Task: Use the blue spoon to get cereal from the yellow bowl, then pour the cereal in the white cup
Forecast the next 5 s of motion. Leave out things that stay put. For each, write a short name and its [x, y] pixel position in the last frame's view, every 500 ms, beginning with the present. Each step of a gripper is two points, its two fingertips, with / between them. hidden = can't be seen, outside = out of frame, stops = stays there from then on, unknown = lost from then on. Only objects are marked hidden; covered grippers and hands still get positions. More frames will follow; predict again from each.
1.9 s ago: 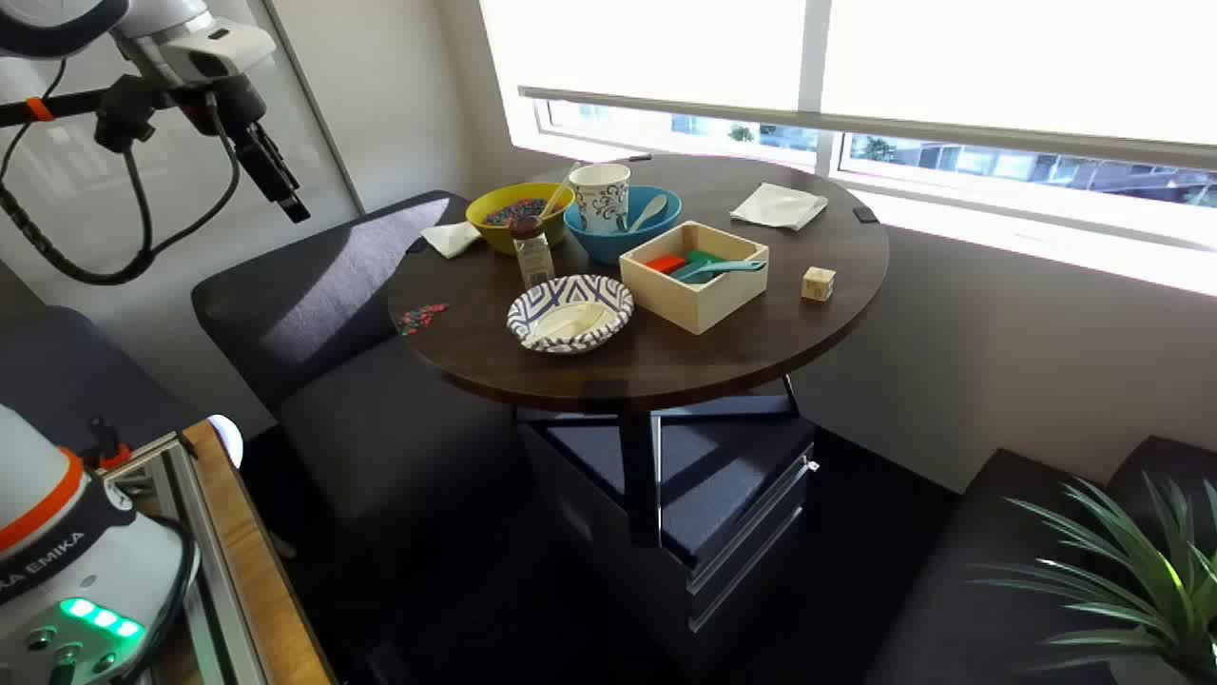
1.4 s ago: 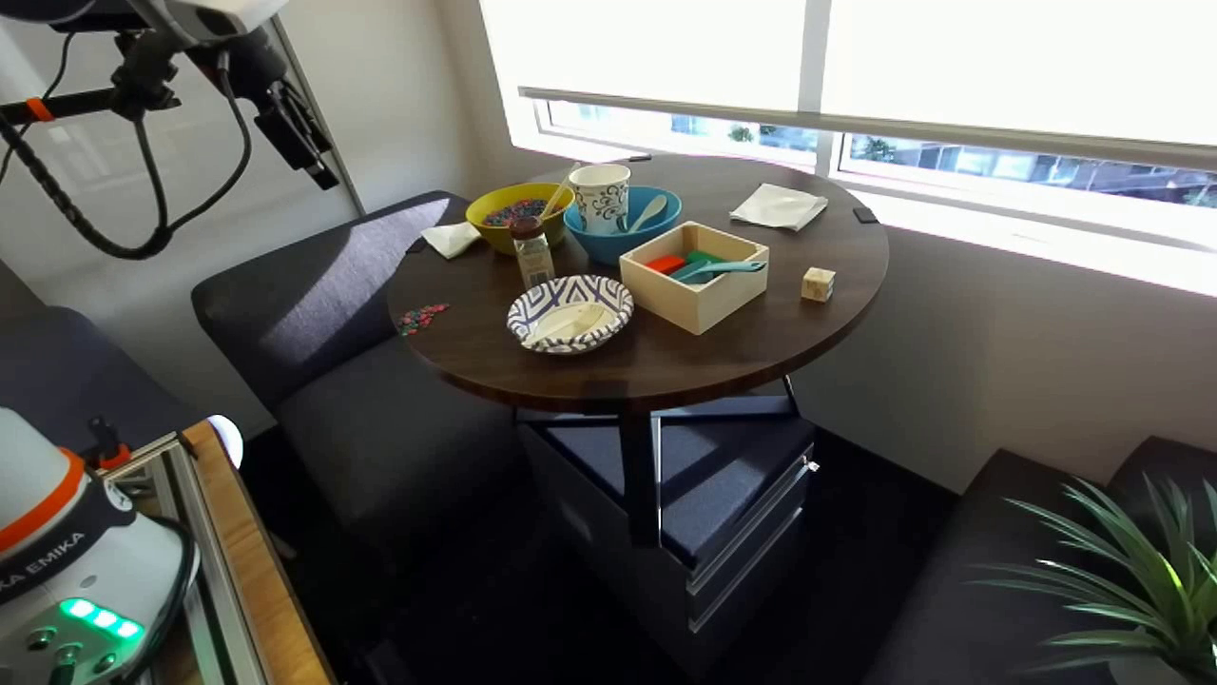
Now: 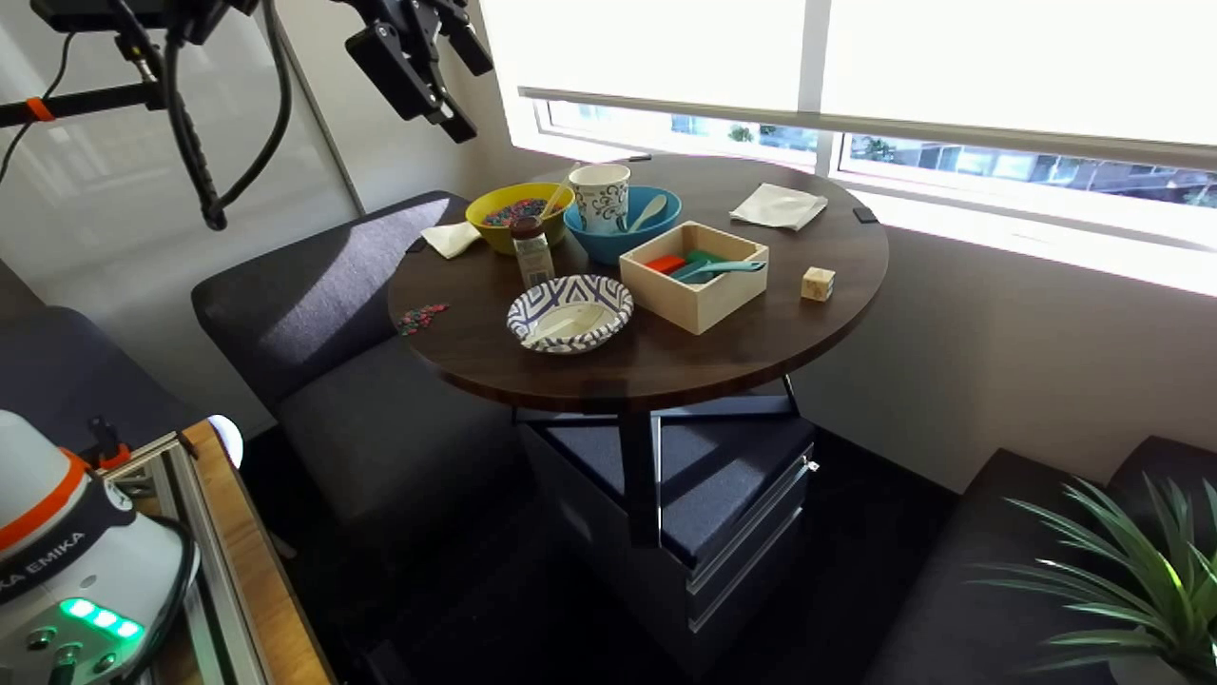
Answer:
gripper: [470, 137]/[484, 77] [496, 130]/[509, 54] [611, 193]/[616, 124] [645, 204]/[647, 137] [672, 241]/[667, 153] [689, 315]/[694, 227] [699, 310]/[700, 224] [721, 305]/[715, 225] [757, 296]/[753, 216] [753, 297]/[730, 225] [747, 288]/[718, 226]

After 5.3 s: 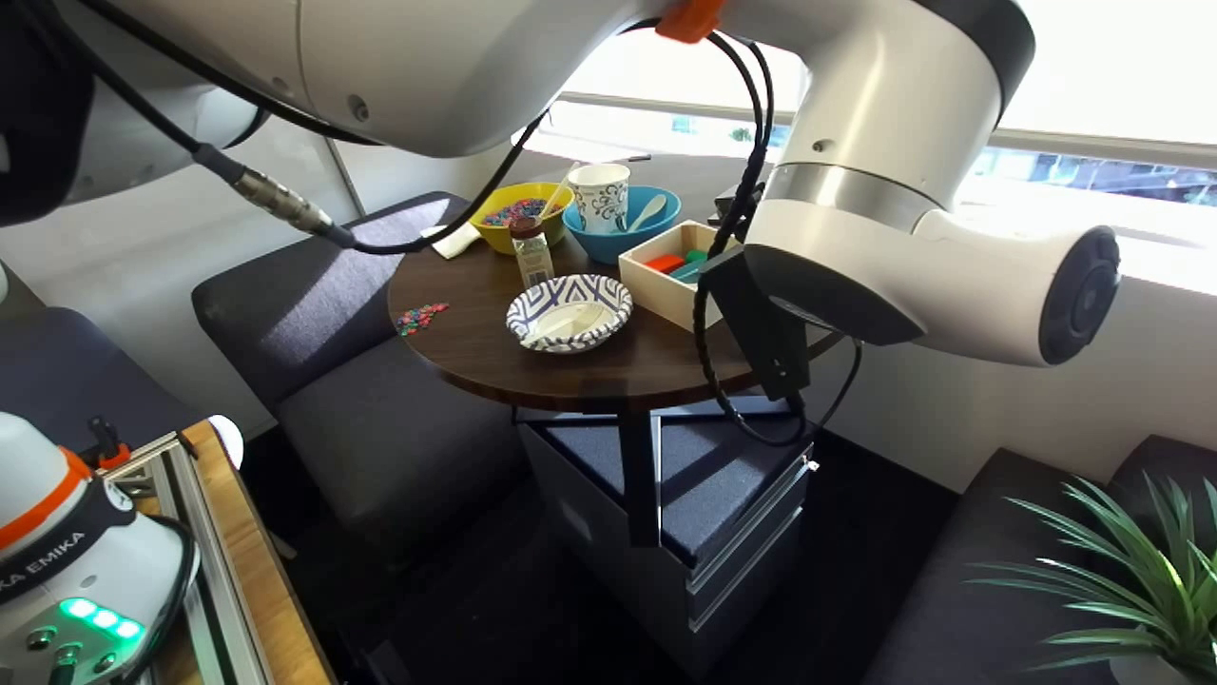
blue spoon: [711, 268] [711, 268] [707, 256] [685, 217] [632, 180] [579, 143] [567, 136] [532, 142] [485, 152] [504, 153] [516, 165]
gripper: [740, 283]/[712, 228] [736, 272]/[720, 243] [729, 258]/[726, 252] [708, 188]/[704, 182] [643, 165]/[637, 160] [578, 110]/[571, 107] [570, 104]/[564, 100] [530, 107]/[524, 105] [471, 122]/[465, 122] [494, 113]/[488, 114] [502, 138]/[497, 140]

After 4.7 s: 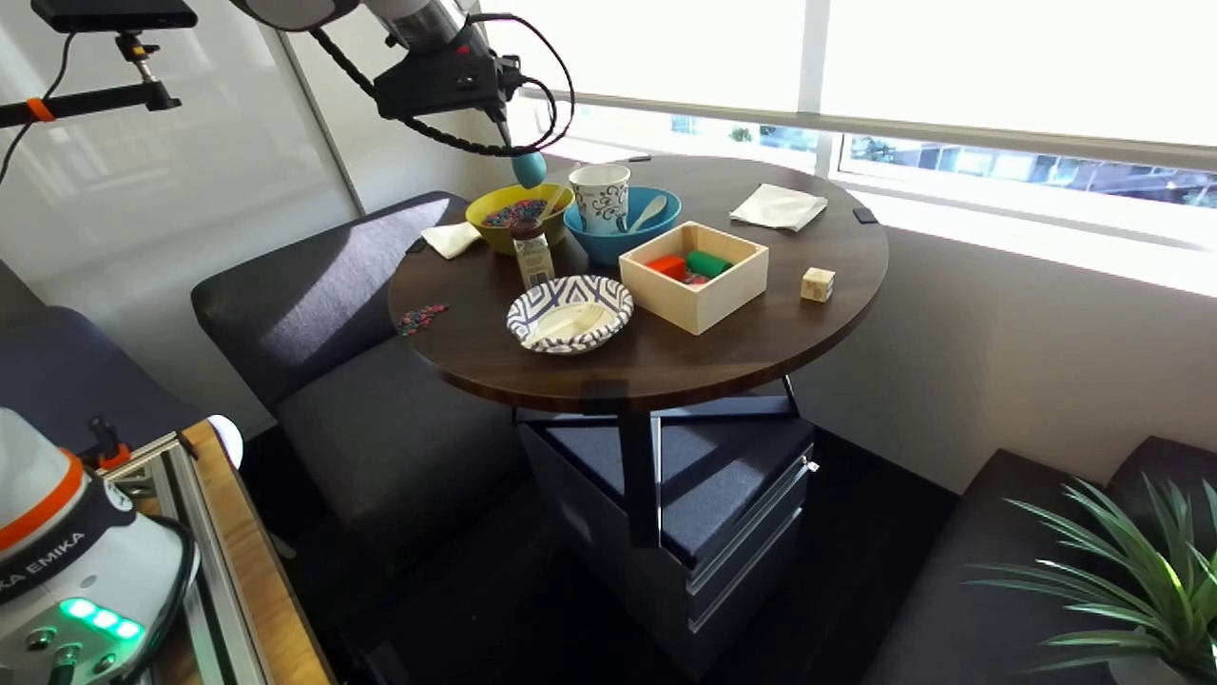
blue spoon: [517, 148] [515, 173] [518, 184] [525, 186] [533, 185] [529, 185] [522, 188] [522, 192] [525, 197] stops
gripper: [502, 117]/[496, 118] [499, 148]/[494, 149] [499, 167]/[494, 168] [517, 165]/[512, 164] [533, 168]/[528, 166] [529, 170]/[524, 167] [517, 172]/[513, 169] [521, 175]/[516, 171] [527, 179]/[523, 175] stops

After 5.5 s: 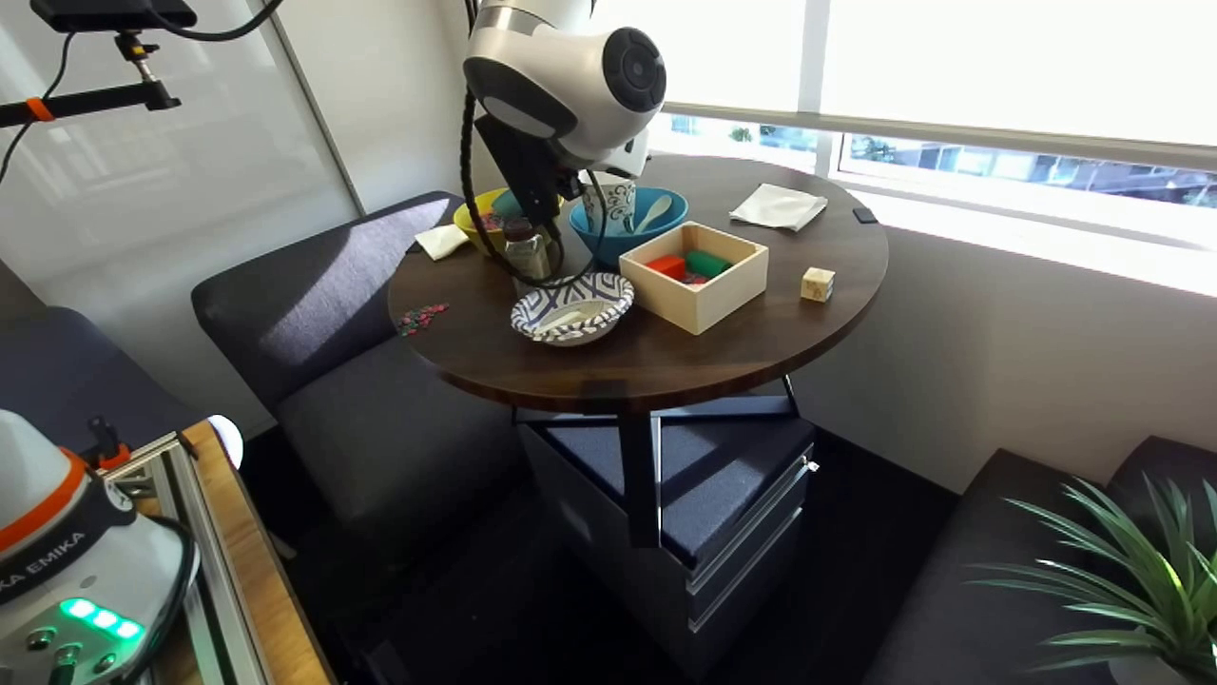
blue spoon: [530, 196] [520, 157] [510, 118] [519, 113] hidden hidden hidden [614, 141] [626, 139] [624, 137] [602, 125]
gripper: [537, 176]/[535, 171] [527, 154]/[525, 149] [516, 106]/[513, 100] [525, 94]/[522, 88] [596, 80]/[593, 73] [649, 107]/[646, 100] [651, 133]/[648, 127] [623, 118]/[618, 113] [626, 113]/[620, 111] [619, 110]/[613, 110] [587, 93]/[581, 93]

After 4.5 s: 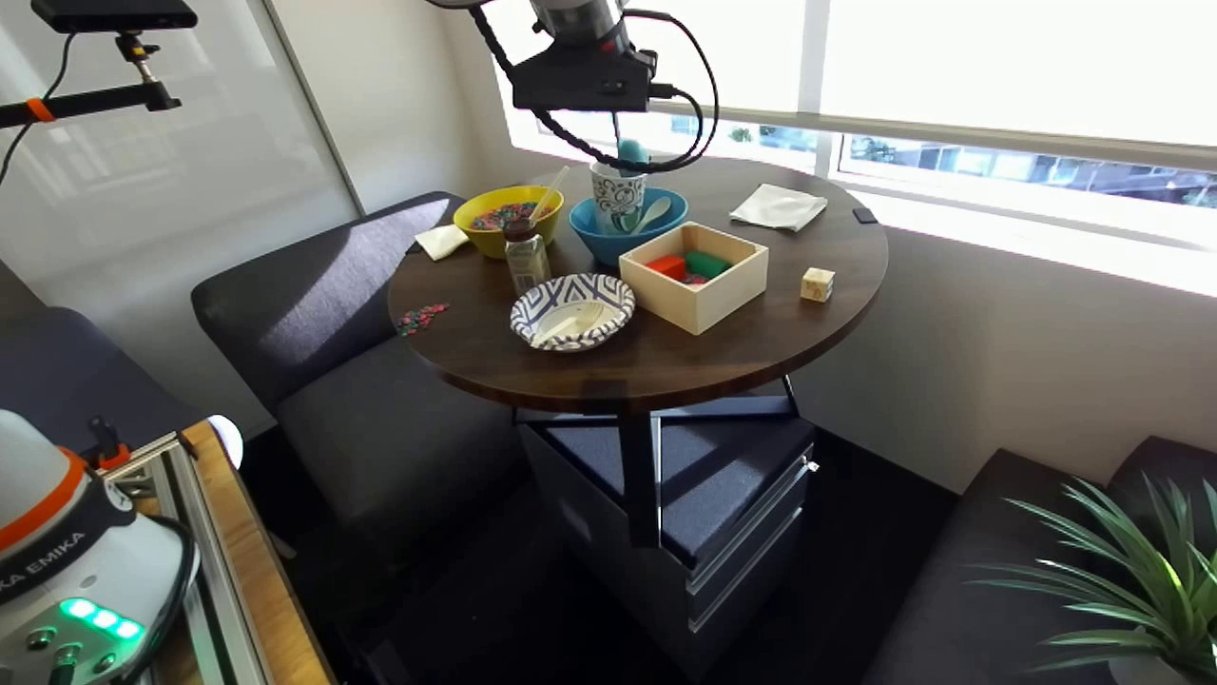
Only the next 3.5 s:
blue spoon: [624, 137] [602, 125] [597, 124] [599, 121] [634, 125] [677, 139] hidden [692, 219]
gripper: [617, 109]/[611, 109] [586, 93]/[580, 94] [578, 104]/[572, 105] [581, 87]/[575, 89] [620, 74]/[614, 74] [685, 135]/[679, 132] [707, 209]/[702, 203] [741, 233]/[739, 224]

